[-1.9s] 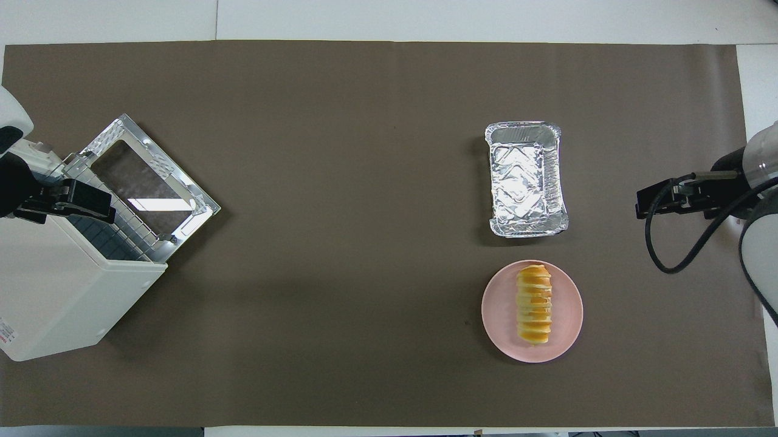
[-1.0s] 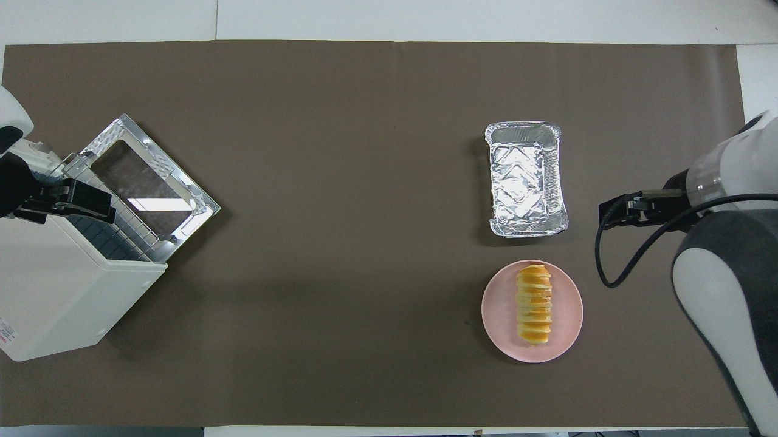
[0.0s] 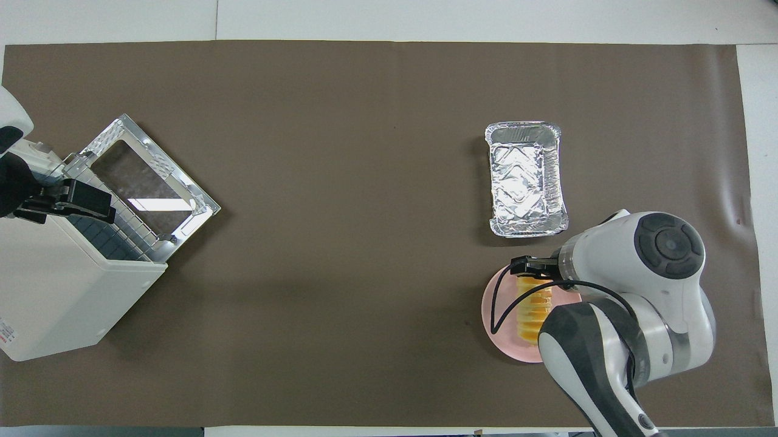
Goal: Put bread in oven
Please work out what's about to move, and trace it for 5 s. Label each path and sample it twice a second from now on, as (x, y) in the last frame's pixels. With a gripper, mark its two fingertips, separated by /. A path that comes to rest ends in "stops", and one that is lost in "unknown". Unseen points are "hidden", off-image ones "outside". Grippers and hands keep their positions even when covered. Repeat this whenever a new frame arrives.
ridged yellow bread: (534, 303) (534, 303) (533, 303) (526, 291) (536, 236) (533, 179) (520, 167) (516, 169) (506, 170) stops
robot's right gripper: (561, 283)/(516, 276) (562, 307)/(519, 301) (546, 307)/(529, 304) (527, 297)/(523, 296) (544, 235)/(540, 234) (536, 176)/(532, 175) (523, 171)/(519, 171) (534, 169)/(507, 168) (570, 167)/(528, 164) (576, 189)/(541, 186) (556, 189)/(554, 189)

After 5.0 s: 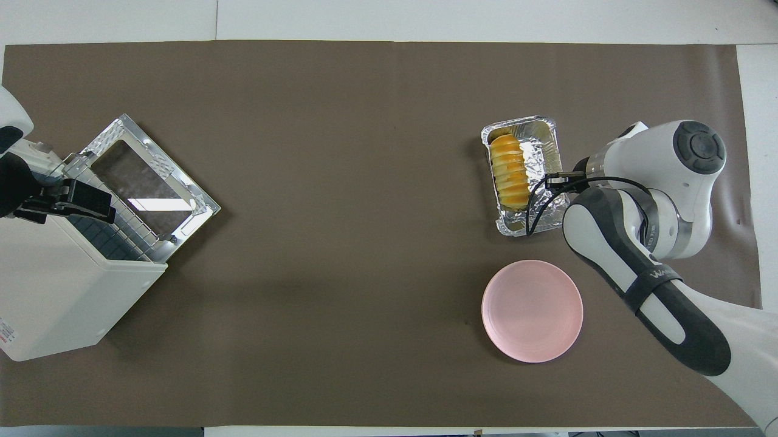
ridged yellow bread: (509, 171) (461, 144) (394, 150) (354, 156) (355, 160) stops
aluminium foil tray: (525, 176) (475, 151) (405, 157) (363, 162) (363, 167) stops
robot's left gripper: (106, 214)/(41, 215) (106, 214)/(41, 215) (106, 214)/(41, 215) (106, 214)/(41, 215) (106, 214)/(41, 215) (106, 214)/(41, 215) (106, 214)/(41, 215) (106, 214)/(41, 215) (106, 214)/(41, 215) (116, 199)/(51, 198) (279, 159)/(220, 157)
robot's right gripper: (556, 189)/(554, 189) (482, 167)/(481, 167) (394, 187)/(393, 187) (393, 189)/(392, 189) (425, 177)/(389, 172) (580, 157)/(527, 155) (660, 192)/(600, 188) (719, 201)/(654, 196) stops

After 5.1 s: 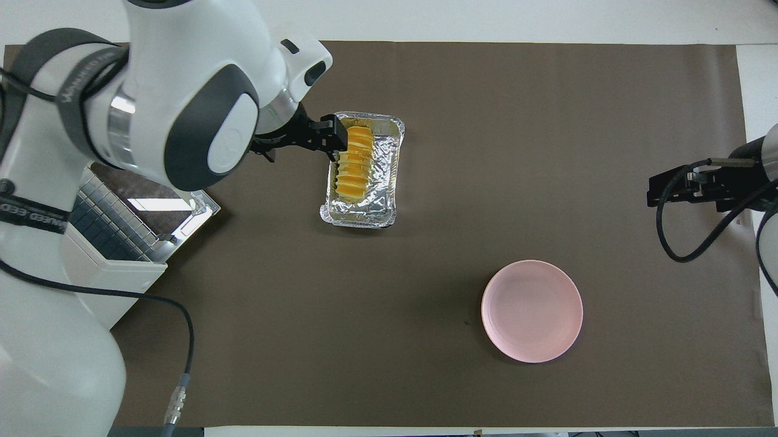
ridged yellow bread: (355, 163) (355, 163) (355, 163) (355, 163) (355, 163) (358, 165) (352, 175) (299, 182) (223, 184) (155, 179) (120, 176)
aluminium foil tray: (362, 170) (362, 170) (362, 170) (362, 170) (362, 170) (366, 172) (361, 177) (306, 183) (229, 186) (160, 183) (124, 181)
robot's left gripper: (323, 153)/(266, 154) (412, 169)/(364, 176) (430, 172)/(386, 180) (423, 171)/(381, 177) (411, 175)/(387, 178) (404, 179)/(390, 181) (396, 180)/(395, 180) (337, 166)/(336, 166) (267, 162)/(266, 162) (192, 150)/(191, 150) (159, 152)/(158, 153)

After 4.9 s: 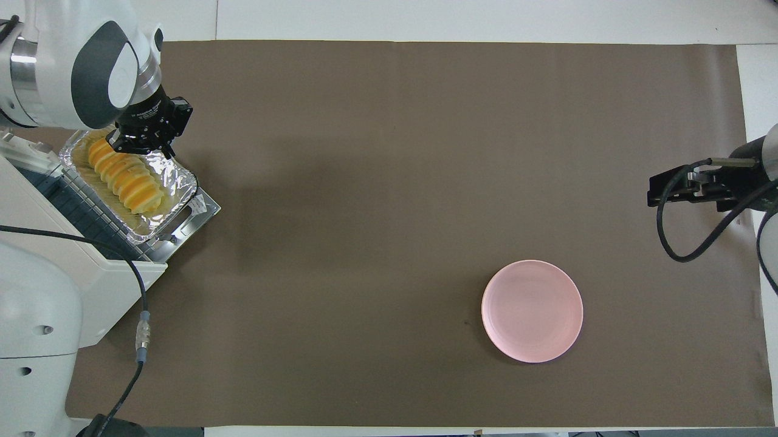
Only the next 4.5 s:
ridged yellow bread: (125, 176) (106, 178) (84, 189) (78, 207) (77, 214) stops
aluminium foil tray: (130, 181) (109, 181) (88, 189) (85, 204) (84, 210) stops
robot's left gripper: (168, 152)/(168, 152) (136, 153)/(135, 153) (123, 168)/(123, 169) (117, 189)/(116, 189) (115, 198)/(114, 198) (108, 200)/(107, 200) (115, 188)/(81, 204) (122, 146)/(71, 174) (88, 181)/(20, 197) (83, 225)/(12, 227)

